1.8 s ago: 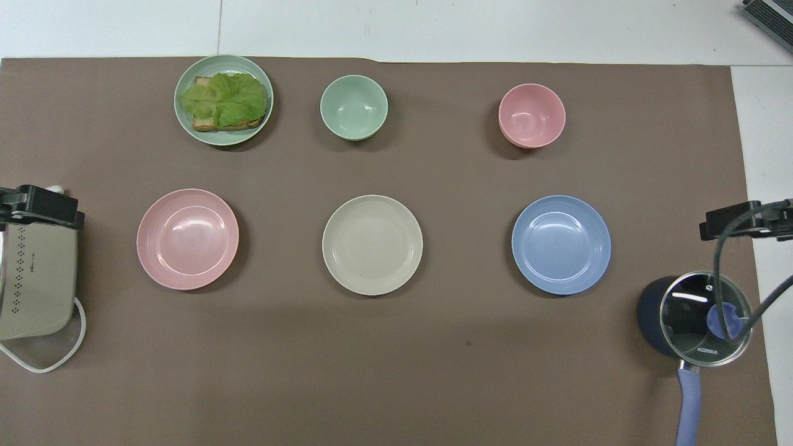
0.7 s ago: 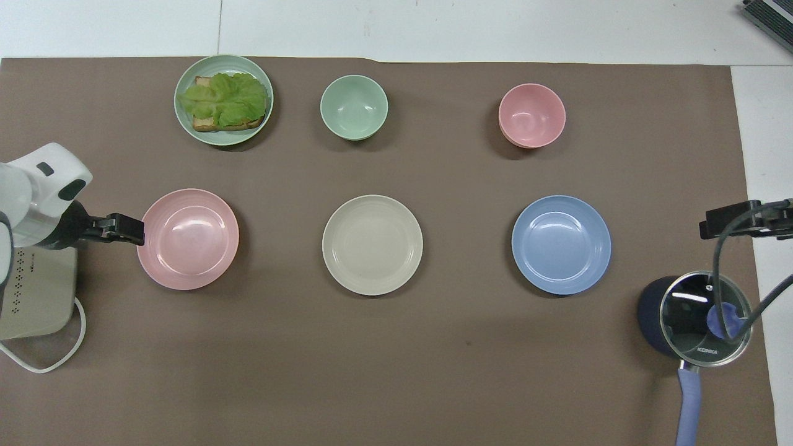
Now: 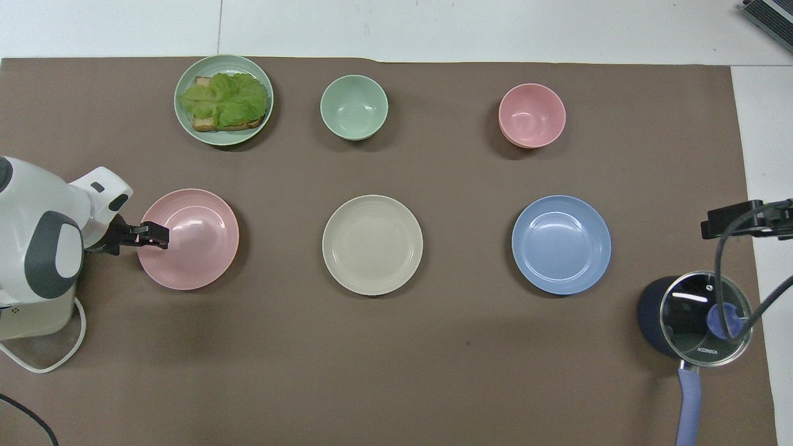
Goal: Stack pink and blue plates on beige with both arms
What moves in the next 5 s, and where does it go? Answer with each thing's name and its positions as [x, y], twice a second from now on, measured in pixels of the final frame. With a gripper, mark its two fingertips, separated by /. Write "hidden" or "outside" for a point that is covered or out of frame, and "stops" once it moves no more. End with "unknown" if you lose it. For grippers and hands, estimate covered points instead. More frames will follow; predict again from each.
pink plate: [187, 239] [192, 238] [200, 236] [247, 229] [330, 230] [370, 239] stops
robot's left gripper: [162, 242]/[116, 249] [158, 252]/[139, 254] [147, 253]/[144, 253] [183, 236]/[181, 237] [285, 236]/[283, 237] [327, 253]/[325, 253] [342, 245]/[309, 255] [254, 209]/[207, 225] [145, 203]/[83, 212] [104, 205]/[36, 209] [105, 205]/[38, 209]
robot's right gripper: [780, 226]/[708, 226] [780, 226]/[708, 226] [781, 224]/[710, 221] [777, 227]/[706, 224] [777, 228]/[706, 225] [777, 228]/[706, 225] [777, 227]/[707, 224] [770, 216]/[701, 213] [704, 201]/[647, 201] [643, 197]/[599, 202] [627, 213]/[587, 219]

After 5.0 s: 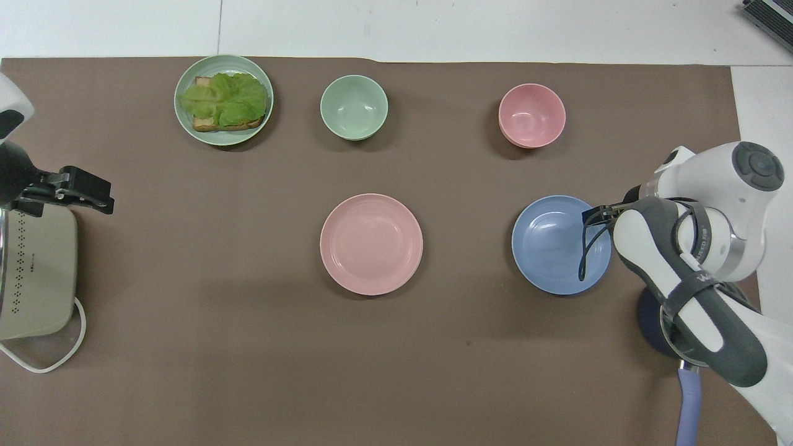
blue plate: [561, 244] [560, 237] [561, 230] [552, 228] [465, 229] [396, 235] [373, 240] stops
robot's right gripper: [628, 213]/[588, 218] [612, 219]/[594, 222] [611, 212]/[609, 212] [621, 210]/[619, 211] [520, 217]/[518, 217] [453, 230]/[450, 230] [425, 237]/[423, 237] [425, 240]/[423, 239] [440, 237]/[409, 236] [497, 194]/[449, 190] [566, 177]/[514, 174]

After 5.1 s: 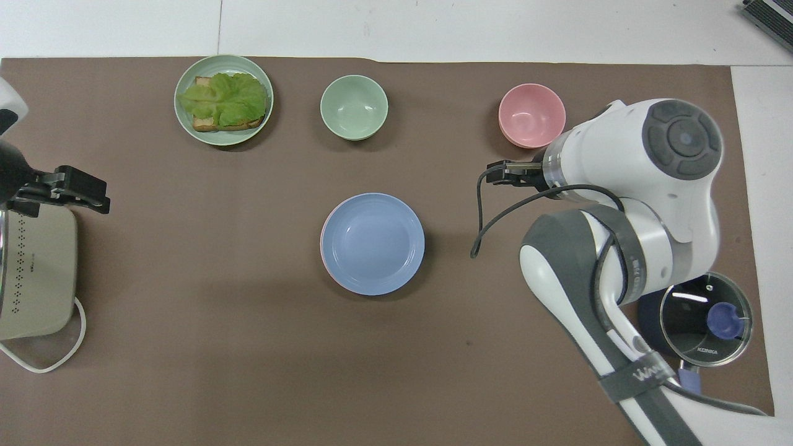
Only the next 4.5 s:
robot's right gripper: [572, 177]/[519, 173] [655, 187]/[598, 180] [725, 199]/[665, 189] outside/[726, 207] outside/[723, 222] [788, 234]/[715, 230] [785, 233]/[712, 232] [782, 237]/[710, 236] [787, 237]/[714, 236] outside/[721, 238]

